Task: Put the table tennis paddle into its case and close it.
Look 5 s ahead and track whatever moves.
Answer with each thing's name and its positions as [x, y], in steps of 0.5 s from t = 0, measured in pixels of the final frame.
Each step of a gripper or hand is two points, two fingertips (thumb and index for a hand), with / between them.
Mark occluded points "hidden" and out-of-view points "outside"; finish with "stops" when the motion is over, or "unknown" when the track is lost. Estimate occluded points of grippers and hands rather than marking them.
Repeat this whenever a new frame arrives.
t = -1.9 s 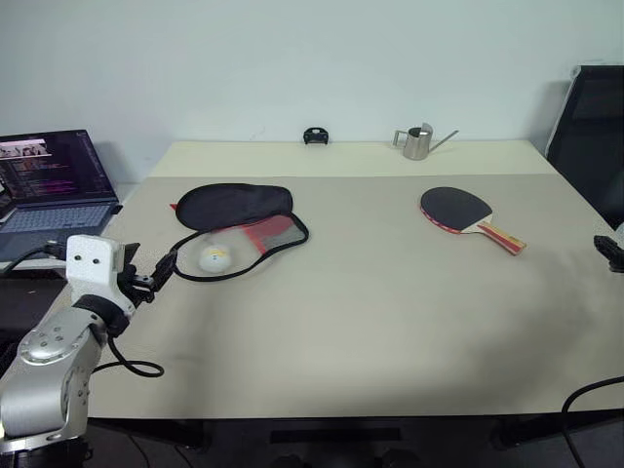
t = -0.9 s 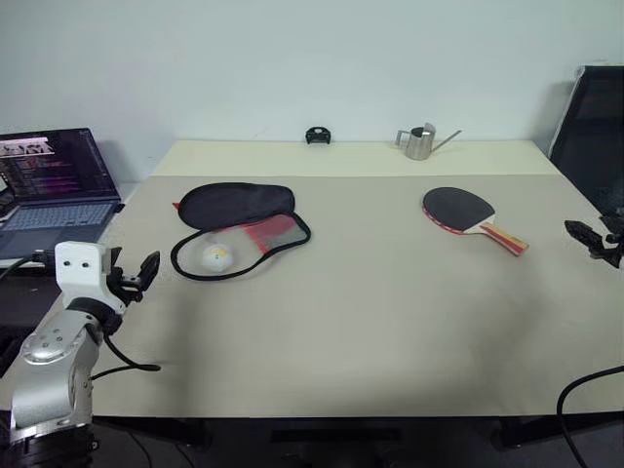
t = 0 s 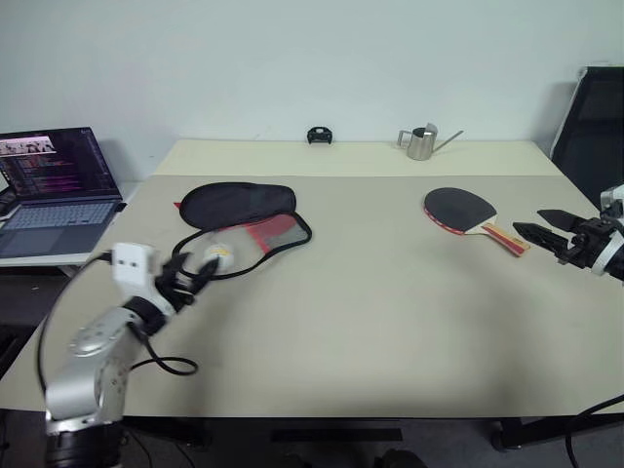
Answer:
black and red paddle case: [242, 228] [239, 229] [240, 229] [246, 226] [246, 226] [246, 226] [245, 223] [245, 222] [246, 220] [254, 217] [319, 237]
white keychain charm: [218, 256] [216, 257] [217, 257] [223, 255] [223, 255] [223, 255] [223, 254] [223, 253] [223, 253] [226, 250] [277, 225]
left gripper: [189, 253]/[219, 258] [284, 263]/[306, 267] [272, 265]/[301, 257] [245, 264]/[277, 254] [266, 278]/[291, 263] [253, 276]/[271, 254] [241, 267]/[256, 242] [243, 261]/[256, 240] [245, 254]/[255, 238] [253, 249]/[257, 243] [299, 265]/[301, 261]
right gripper: [513, 223]/[537, 212] [514, 229]/[537, 216] [490, 226]/[511, 207] [466, 231]/[483, 208] [460, 233]/[476, 208] [455, 232]/[470, 207] [454, 231]/[467, 205] [455, 231]/[469, 205] [455, 230]/[470, 204] [462, 225]/[477, 199] [468, 224]/[486, 197]

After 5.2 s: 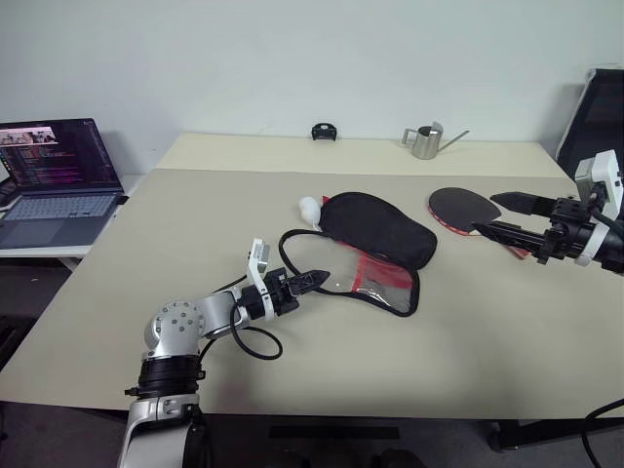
black and red paddle case: [359, 251] [352, 255] [337, 249] [329, 236] [322, 238] [315, 239] [321, 240] [316, 240] stops
table tennis paddle: [473, 217] [474, 217] [475, 217] [474, 214] [467, 212] [460, 210] [466, 212] [460, 210] [457, 209] [454, 208] [451, 208]
white keychain charm: [310, 210] [305, 220] [305, 220] [299, 219] [294, 221] [290, 223] [296, 222] [290, 223] [287, 223] stops
left gripper: [328, 277]/[330, 273] [314, 262]/[316, 260] [293, 254]/[295, 252] [279, 235]/[281, 233] [248, 246]/[260, 246] [218, 256]/[238, 260] [193, 214]/[217, 221] [229, 200]/[253, 214] [239, 205]/[261, 221] stops
right gripper: [472, 224]/[489, 197] [470, 227]/[487, 201] [459, 234]/[476, 207] [446, 242]/[461, 214] [433, 245]/[447, 218] [421, 248]/[433, 222] [403, 232]/[417, 214] [374, 232]/[392, 223] [364, 237]/[382, 230] [363, 241]/[380, 235] [370, 246]/[380, 241]

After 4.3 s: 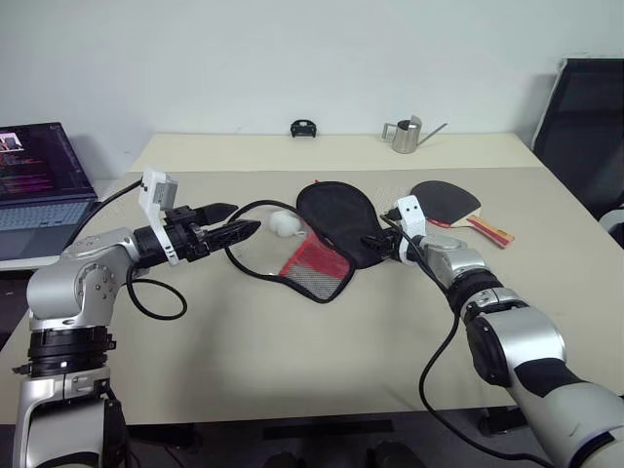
black and red paddle case: [311, 240] [312, 240] [313, 240] [326, 244] [335, 247] [336, 247] [336, 248] [336, 248] [332, 248] [349, 256] [348, 261]
left gripper: [239, 207]/[261, 223] [238, 207]/[261, 224] [236, 207]/[260, 224] [252, 214]/[272, 234] [288, 233]/[301, 257] [284, 227]/[299, 252] [281, 224]/[296, 249] [278, 224]/[294, 249] [277, 227]/[293, 252] stops
right gripper: [361, 239]/[379, 232] [368, 244]/[380, 239] [375, 249]/[381, 245] [387, 256]/[391, 253] [407, 263]/[410, 259] [401, 251]/[417, 248] [391, 251]/[416, 246] [380, 264]/[404, 255] [392, 273]/[399, 268] [419, 276]/[422, 270] [416, 274]/[423, 269]

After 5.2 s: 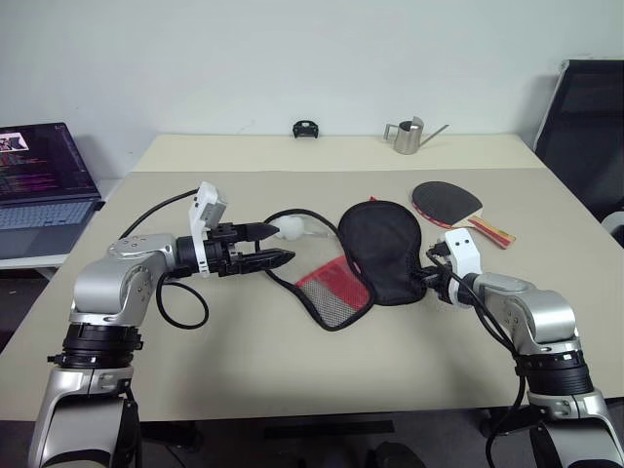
left gripper: [280, 229]/[295, 254] [317, 225]/[333, 254] [346, 221]/[362, 254] [339, 221]/[357, 254] [335, 221]/[354, 254] [335, 222]/[354, 254] [334, 223]/[353, 255] [330, 222]/[348, 254] [332, 225]/[350, 255] [333, 225]/[352, 256] [318, 228]/[336, 257]
right gripper: [410, 274]/[426, 267] [453, 247]/[476, 236] [486, 228]/[514, 212] [481, 235]/[501, 214] [468, 240]/[484, 216] [467, 239]/[487, 216] [486, 236]/[507, 218] [476, 234]/[497, 218] [456, 240]/[480, 214] [452, 237]/[482, 225] [461, 237]/[481, 229]
hand on the left: outside outside outside outside [15, 331]/[64, 359] [7, 351]/[50, 374] [36, 342]/[91, 362] [31, 343]/[71, 365] outside [0, 346]/[9, 369] outside

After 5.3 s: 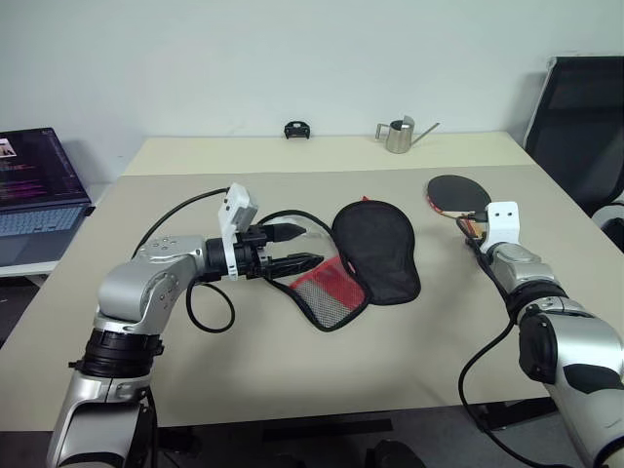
table tennis paddle: [461, 204] [469, 220] [473, 256] [471, 259] [471, 260] [466, 260] [467, 257] [434, 250] [402, 242] [378, 240] [378, 241]
white keychain charm: [283, 228] [287, 228] [295, 228] [295, 228] [295, 228] [293, 229] [296, 229] [294, 229] stops
left gripper: [307, 230]/[325, 257] [305, 237]/[322, 265] [316, 241]/[330, 271] [316, 244]/[330, 274] [315, 247]/[327, 279] [313, 239]/[323, 275] [294, 235]/[306, 270] [289, 234]/[302, 268] [283, 234]/[297, 267] stops
right gripper: [467, 237]/[481, 232] [483, 253]/[498, 248] [492, 304]/[511, 296] [474, 293]/[501, 287] [457, 284]/[492, 280] [454, 282]/[487, 277] [469, 285]/[486, 281] [436, 278]/[452, 274] [404, 271]/[419, 267] [380, 269]/[396, 264] [381, 270]/[397, 265]

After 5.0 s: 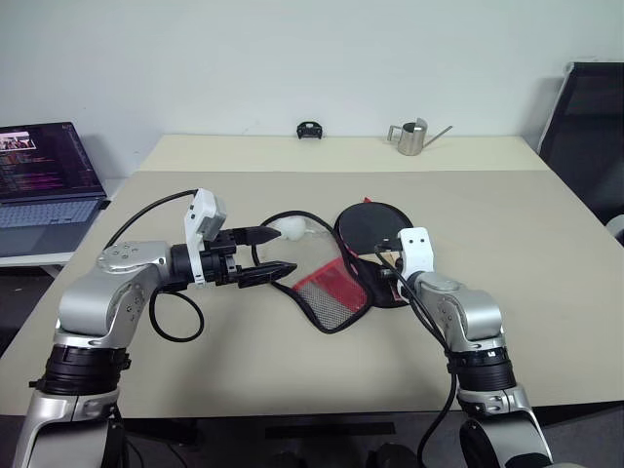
black and red paddle case: [341, 263] [342, 263] [343, 263] [344, 263] [351, 260] [365, 253] [379, 246] [389, 246] [387, 251] stops
table tennis paddle: [378, 241] [378, 241] [379, 242] [380, 242] [383, 242] [387, 242] [391, 243] [388, 242] [385, 242] stops
white keychain charm: [290, 228] [291, 228] [291, 228] [293, 228] [295, 228] [299, 227] [303, 226] [301, 225] [298, 226] stops
left gripper: [282, 233]/[297, 265] [281, 234]/[296, 266] [259, 228]/[283, 253] [231, 232]/[262, 246] [234, 236]/[265, 249] [279, 227]/[307, 244] [323, 219]/[349, 240] [369, 226]/[391, 250] [353, 218]/[373, 245] [287, 200]/[308, 226] [284, 202]/[306, 228]
right gripper: [381, 270]/[397, 265] [376, 272]/[401, 265] [384, 264]/[409, 246] [395, 262]/[417, 231] [407, 257]/[425, 222] [409, 254]/[429, 220] [412, 251]/[432, 217] [418, 247]/[440, 215] [424, 245]/[451, 222] [421, 249]/[449, 236] [414, 254]/[444, 241]

